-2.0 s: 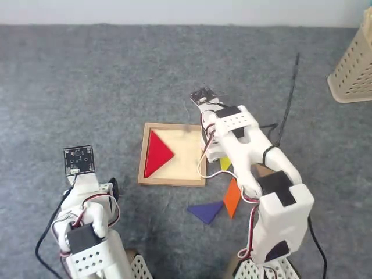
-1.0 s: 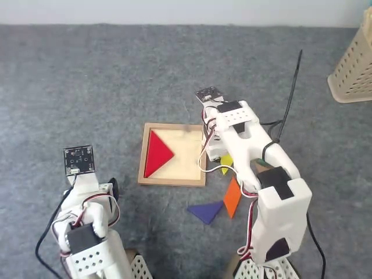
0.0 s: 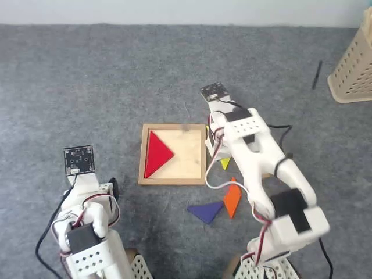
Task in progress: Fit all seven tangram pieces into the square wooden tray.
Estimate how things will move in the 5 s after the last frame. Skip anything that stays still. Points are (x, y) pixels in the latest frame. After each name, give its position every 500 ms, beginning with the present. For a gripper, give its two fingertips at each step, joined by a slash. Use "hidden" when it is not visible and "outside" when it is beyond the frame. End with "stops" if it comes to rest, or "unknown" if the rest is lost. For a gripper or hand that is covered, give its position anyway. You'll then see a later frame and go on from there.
yellow triangle: (224, 146) (224, 146) (223, 148) (222, 150) (228, 149) (231, 149) (230, 149) (229, 149) (228, 149) (234, 153) (236, 154)
right gripper: (214, 148)/(238, 139) (215, 139)/(238, 130) (214, 145)/(236, 134) (212, 151)/(234, 139) (220, 150)/(241, 141) (224, 148)/(246, 140) (223, 149)/(245, 140) (220, 150)/(242, 142) (217, 152)/(240, 143) (224, 151)/(246, 145) (227, 152)/(249, 147)

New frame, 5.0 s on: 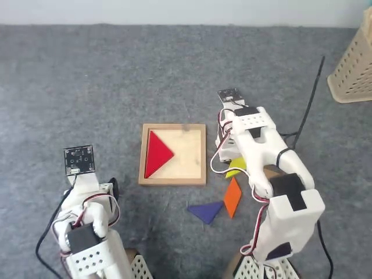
yellow triangle: (236, 154) (235, 154) (230, 153) (232, 156) (230, 156) stops
right gripper: (227, 152)/(249, 147) (224, 151)/(246, 144) (217, 153)/(238, 140) (227, 153)/(249, 146) (222, 154)/(245, 146) (218, 154)/(240, 145) (217, 151)/(240, 144) (218, 152)/(241, 144) stops

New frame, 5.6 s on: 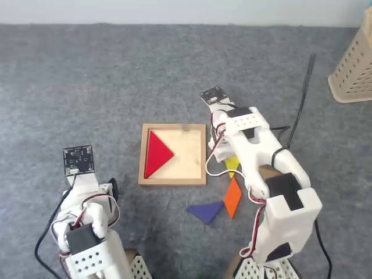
yellow triangle: (229, 154) (230, 155) (230, 155) (230, 155) (230, 155) (232, 150) (233, 146) (233, 145) (232, 147) (231, 152) (230, 155)
right gripper: (221, 153)/(242, 142) (223, 152)/(244, 142) (225, 149)/(246, 138) (224, 159)/(244, 148) (224, 161)/(243, 149) (227, 156)/(244, 141) (229, 152)/(244, 136) (230, 154)/(244, 137) (228, 155)/(244, 139) (227, 159)/(244, 145) (228, 163)/(244, 147)

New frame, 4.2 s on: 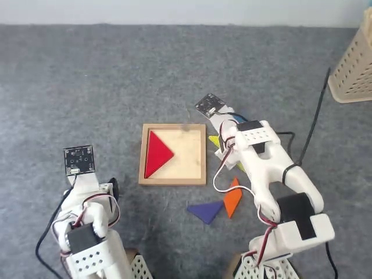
yellow triangle: (232, 148) (230, 155) (230, 155) (230, 155) (230, 153) (230, 151) (230, 149) (230, 149) (230, 149) (234, 148) (241, 146)
right gripper: (227, 155)/(244, 139) (227, 162)/(244, 148) (230, 163)/(244, 146) (230, 166)/(242, 148) (228, 163)/(242, 146) (228, 158)/(242, 141) (226, 155)/(239, 137) (223, 157)/(234, 137) (225, 157)/(235, 137) (228, 153)/(241, 135) (233, 145)/(249, 132)

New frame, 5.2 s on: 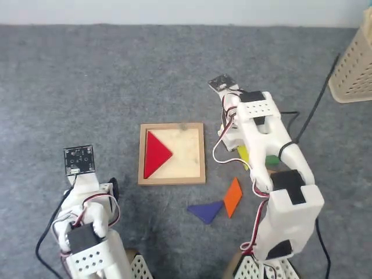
yellow triangle: (244, 145) (244, 146) (245, 146) (245, 147) (244, 147) (238, 144) (232, 139) (232, 139) (232, 140) (228, 142) (206, 138)
right gripper: (235, 142)/(253, 131) (237, 139)/(257, 129) (237, 141)/(257, 130) (236, 146)/(256, 134) (235, 148)/(255, 135) (233, 149)/(252, 137) (232, 146)/(251, 133) (227, 144)/(243, 128) (225, 145)/(241, 129) (221, 148)/(237, 133) (199, 144)/(213, 129)

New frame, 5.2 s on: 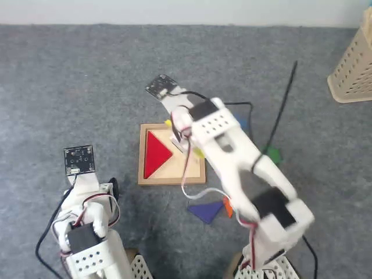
yellow triangle: (192, 134) (182, 135) (182, 135) (181, 135) (181, 135) (179, 135) (175, 134) (172, 133) (173, 133) (184, 136) (199, 141)
square wooden tray: (171, 153) (171, 153) (175, 150) (175, 150) (175, 150) (175, 150) (174, 150) (174, 150) (175, 151) (185, 154) (198, 158)
red triangle: (155, 154) (155, 154) (158, 152) (158, 152) (158, 152) (158, 152) (157, 152) (156, 152) (157, 152) (167, 154) (181, 158)
right gripper: (185, 141)/(198, 125) (183, 141)/(188, 121) (183, 142)/(186, 122) (183, 140)/(187, 120) (187, 137)/(194, 119) (192, 133)/(201, 119) (186, 134)/(195, 121) (183, 134)/(192, 124) (191, 135)/(200, 127) (208, 139)/(217, 134) (225, 146)/(234, 142)

